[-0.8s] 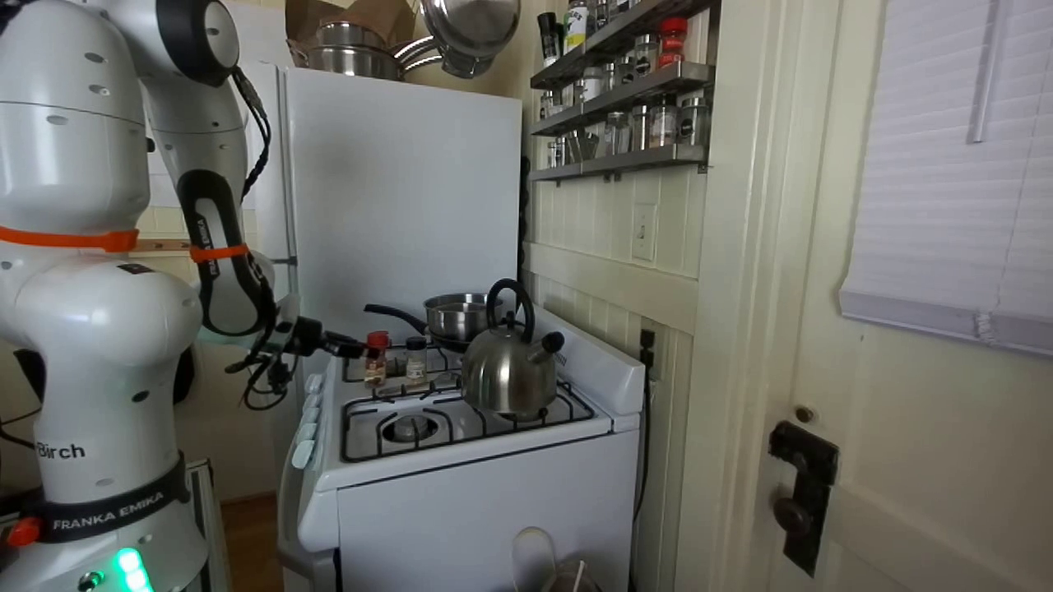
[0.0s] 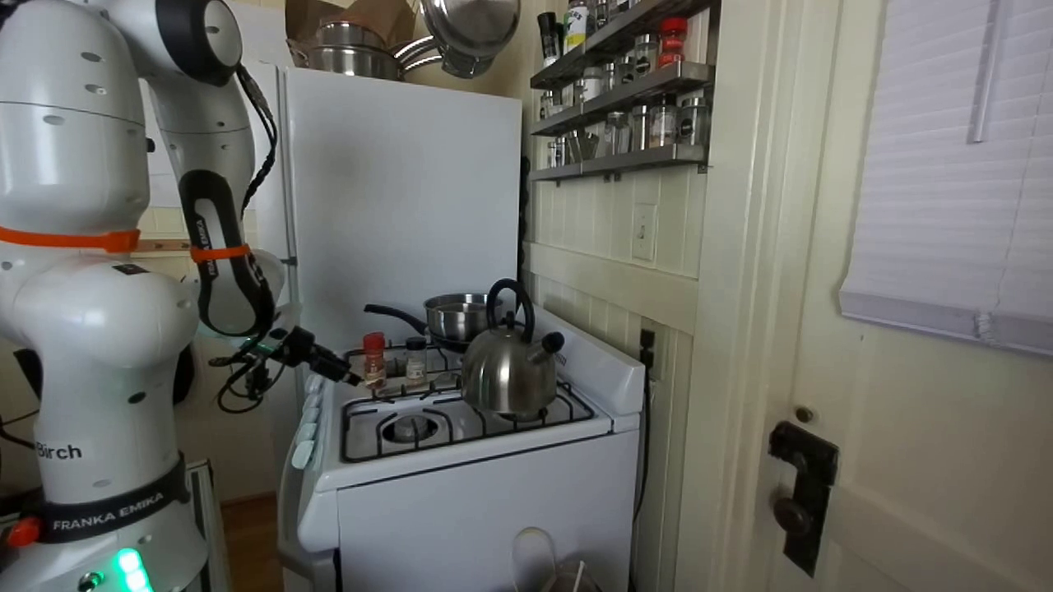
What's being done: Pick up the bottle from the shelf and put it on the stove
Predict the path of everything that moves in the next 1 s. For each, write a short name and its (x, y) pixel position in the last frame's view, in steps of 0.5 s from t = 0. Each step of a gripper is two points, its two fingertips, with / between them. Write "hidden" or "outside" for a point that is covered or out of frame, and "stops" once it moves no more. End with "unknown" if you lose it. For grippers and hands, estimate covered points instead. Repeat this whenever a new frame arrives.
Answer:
gripper: (359, 379)/(349, 367) (334, 368)/(328, 351) (327, 358)/(318, 340)

